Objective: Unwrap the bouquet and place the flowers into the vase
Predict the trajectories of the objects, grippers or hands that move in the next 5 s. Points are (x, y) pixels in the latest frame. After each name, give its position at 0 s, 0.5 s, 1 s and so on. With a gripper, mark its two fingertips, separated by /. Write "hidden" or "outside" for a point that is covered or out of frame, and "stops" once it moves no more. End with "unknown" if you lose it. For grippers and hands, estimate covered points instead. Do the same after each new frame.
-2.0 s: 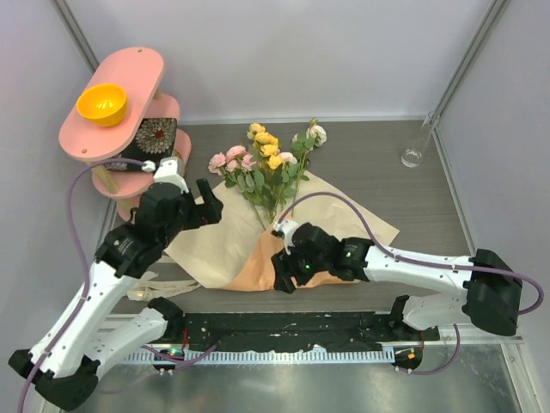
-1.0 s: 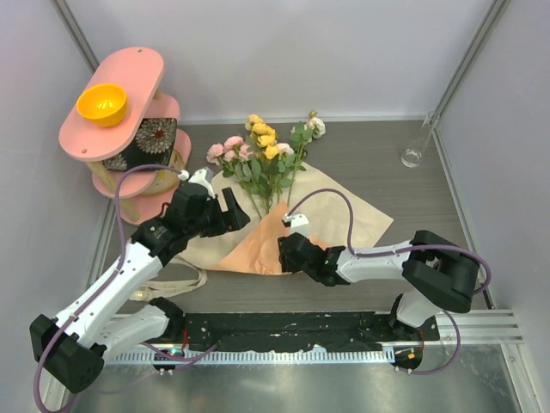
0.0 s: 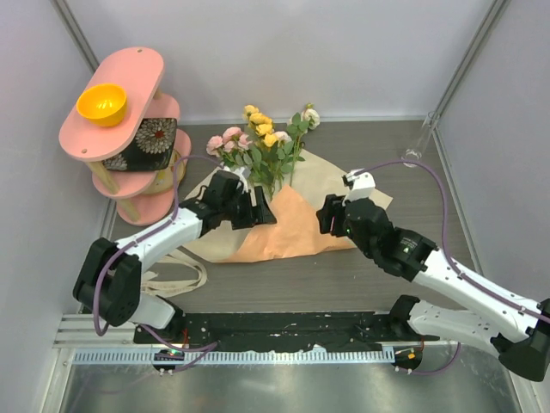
beige and orange wrapping paper: (275, 210) (274, 211) (277, 225) (279, 232) stops
long white rose stem: (298, 164) (298, 164) (298, 164) (298, 164) (298, 164) (298, 164) (298, 164) (298, 164) (306, 168) (301, 164) (302, 150)
robot's left gripper: (257, 224)/(275, 220) (261, 255)/(276, 258) (250, 225)/(270, 224) (252, 244)/(273, 237) (241, 248)/(261, 242) (243, 251)/(263, 244) (243, 251)/(264, 244) (244, 251)/(264, 244) (243, 251)/(264, 244) (271, 245)/(287, 239) (307, 246)/(313, 245)
robot's right gripper: (318, 213)/(337, 210) (317, 198)/(335, 197) (302, 266)/(310, 264) (296, 215)/(307, 216) (294, 195)/(305, 195) (291, 194)/(302, 194) (289, 194)/(295, 194) (289, 195)/(294, 195) (301, 197)/(302, 197) (306, 202)/(306, 202) (301, 203)/(301, 203)

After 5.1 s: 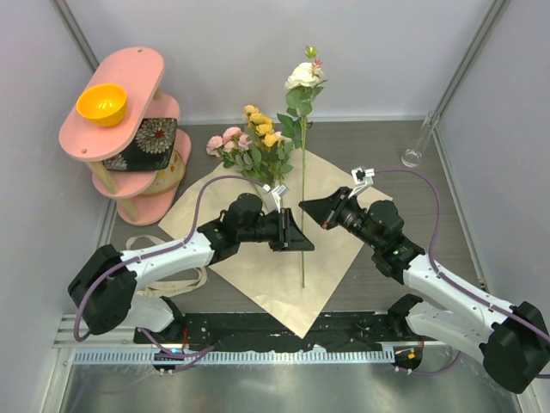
long white rose stem: (302, 148) (275, 155) (287, 165) (280, 160) (285, 167) (288, 176) (330, 153) (411, 89) (486, 30) hidden hidden
robot's left gripper: (310, 245)/(313, 245) (284, 247)/(285, 247) (276, 252)/(277, 253) (274, 254)/(275, 255) (273, 259)/(274, 259) (274, 265)/(275, 266) (256, 251)/(274, 262) (255, 239)/(276, 250) (256, 233)/(280, 243) (263, 221)/(287, 231) (266, 213)/(288, 219)
robot's right gripper: (301, 204)/(301, 204) (295, 193)/(307, 191) (283, 188)/(296, 188) (276, 186)/(288, 186) (275, 182)/(284, 183) (278, 188)/(279, 189) (315, 178)/(316, 178) (423, 93)/(425, 93) (478, 32)/(480, 33) (506, 3)/(508, 4) (495, 14)/(497, 14)

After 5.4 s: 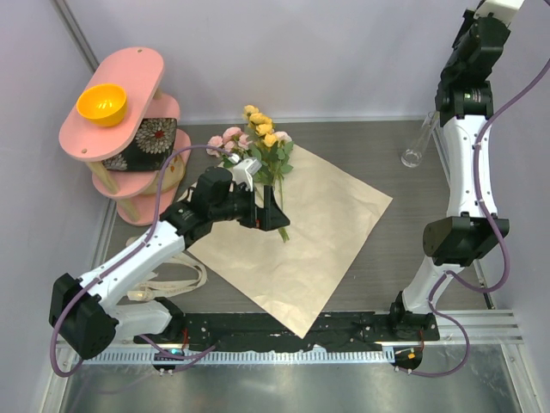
long white rose stem: (464, 53) (464, 53) (463, 55) (467, 49) (473, 52) (475, 58) (481, 65) (484, 68) stops
robot's left gripper: (267, 215)/(289, 221) (267, 215)/(289, 221) (268, 215)/(289, 220) (268, 216)/(290, 220) (269, 217)/(291, 222) (270, 218)/(292, 222) (272, 218)/(292, 221) (271, 196)/(289, 196) (251, 168)/(267, 158) (227, 187)/(248, 182) (229, 190)/(249, 186)
robot's right gripper: (486, 19)/(488, 20) (488, 12)/(490, 13) (468, 37)/(470, 38) (465, 56)/(466, 56) (463, 70)/(464, 70) (453, 81)/(458, 83) (449, 86)/(472, 97) (446, 96)/(469, 114) (288, 156)/(304, 157) (278, 192)/(284, 192) (281, 192)/(283, 192)

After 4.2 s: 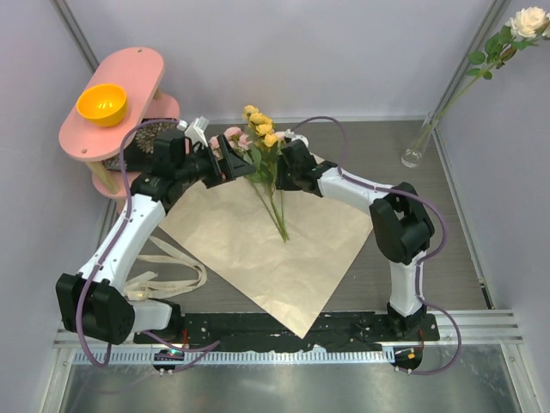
pale pink rose stem with two large blooms: (280, 174) (280, 174) (280, 174) (287, 162) (294, 167) (293, 170) (293, 169) (294, 169) (294, 164) (292, 154) (266, 158)
robot's left gripper: (236, 176)/(254, 168) (227, 190)/(248, 185) (230, 191)/(250, 186) (232, 192)/(251, 187) (234, 192)/(252, 187) (234, 193)/(253, 188) (235, 193)/(253, 189) (236, 195)/(255, 190) (242, 200)/(260, 196) (252, 201)/(267, 197) (261, 208)/(272, 205)
robot's right gripper: (277, 184)/(286, 184) (280, 191)/(283, 191) (281, 192)/(283, 192) (289, 178)/(290, 178) (303, 148)/(303, 148) (291, 181)/(303, 179) (294, 186)/(302, 184) (298, 181)/(301, 181) (298, 182)/(299, 182) (295, 174)/(296, 174) (265, 170)/(266, 170)

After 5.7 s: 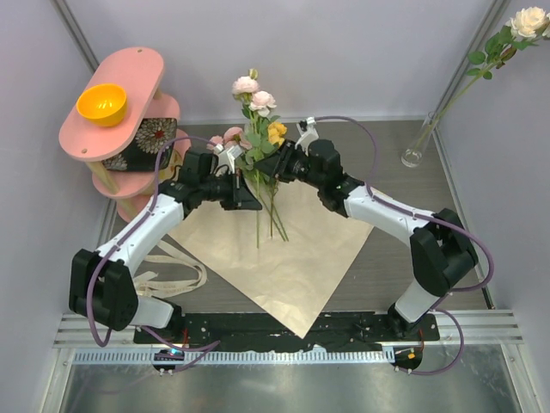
pale pink rose stem with two large blooms: (256, 144) (254, 146) (259, 145) (271, 140) (369, 56) (433, 42) (439, 39) (447, 44) (451, 55) (451, 60) (450, 65)
robot's left gripper: (260, 206)/(261, 206) (259, 207)/(259, 207) (261, 210)/(261, 210) (251, 207)/(266, 207) (244, 203)/(265, 204) (246, 204)/(267, 204) stops
robot's right gripper: (256, 165)/(260, 166) (258, 158)/(269, 160) (256, 169)/(261, 169) (274, 161)/(274, 161) (371, 86)/(372, 86) (438, 53)/(439, 53) (443, 44)/(444, 44) (444, 49)/(445, 49) (442, 70)/(443, 70) (443, 77)/(444, 77) (440, 89)/(442, 89)

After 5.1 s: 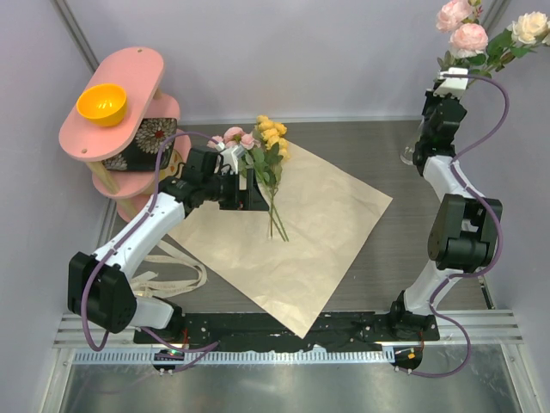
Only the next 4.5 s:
pale pink rose stem with two large blooms: (450, 65) (446, 73) (442, 79) (438, 83) stops
robot's left gripper: (249, 207)/(269, 207) (249, 207)/(269, 207) (249, 207)/(269, 207) (249, 208)/(269, 208) (250, 208)/(269, 208) (247, 210)/(263, 206) (249, 192)/(259, 185) (251, 190)/(257, 186) (253, 190)/(255, 189) (249, 180)/(250, 180)
robot's right gripper: (440, 90)/(442, 90) (435, 96)/(445, 98) (437, 100)/(448, 103) (438, 104)/(457, 111) (439, 111)/(464, 129) (328, 183)/(355, 190) (334, 206)/(359, 212) (326, 215)/(353, 214) stops

